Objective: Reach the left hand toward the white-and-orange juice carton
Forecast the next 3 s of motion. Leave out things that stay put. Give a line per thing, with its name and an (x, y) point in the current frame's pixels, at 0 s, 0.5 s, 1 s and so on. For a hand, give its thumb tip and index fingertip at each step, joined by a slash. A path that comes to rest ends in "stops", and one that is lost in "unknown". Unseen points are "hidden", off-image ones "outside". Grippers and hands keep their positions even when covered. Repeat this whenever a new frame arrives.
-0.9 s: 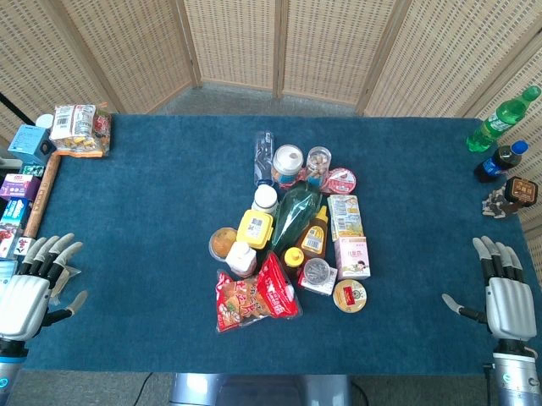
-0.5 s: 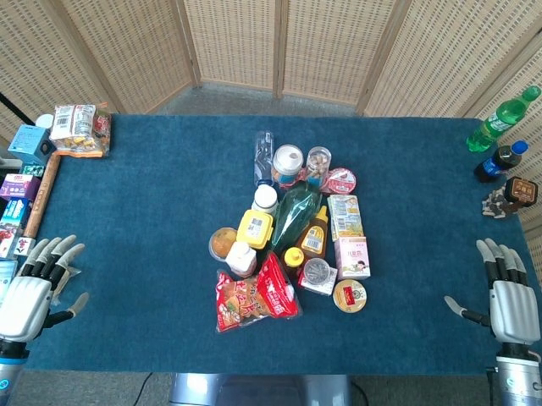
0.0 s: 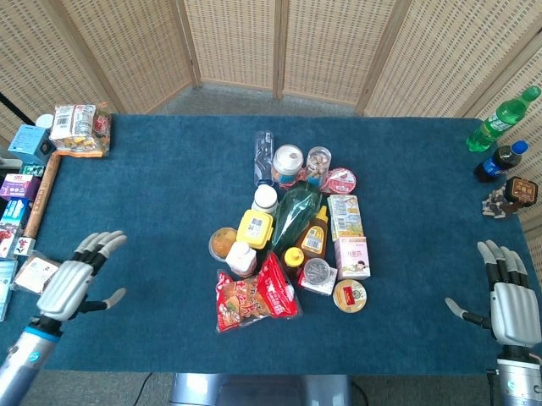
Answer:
white-and-orange juice carton: (241, 260) (241, 260) (241, 260) (237, 258) (219, 244) (194, 229) (174, 220)
left robot hand: (124, 290)/(125, 238) (194, 287)/(202, 232) (229, 281)/(241, 232) (234, 270)/(241, 239) (215, 255)/(222, 229) (187, 241)/(195, 212) (165, 234)/(173, 200)
right robot hand: (446, 299)/(478, 243) (460, 304)/(497, 250) (474, 308)/(517, 255) (479, 307)/(526, 254) (476, 306)/(521, 253) (469, 305)/(512, 251) (463, 304)/(505, 250)

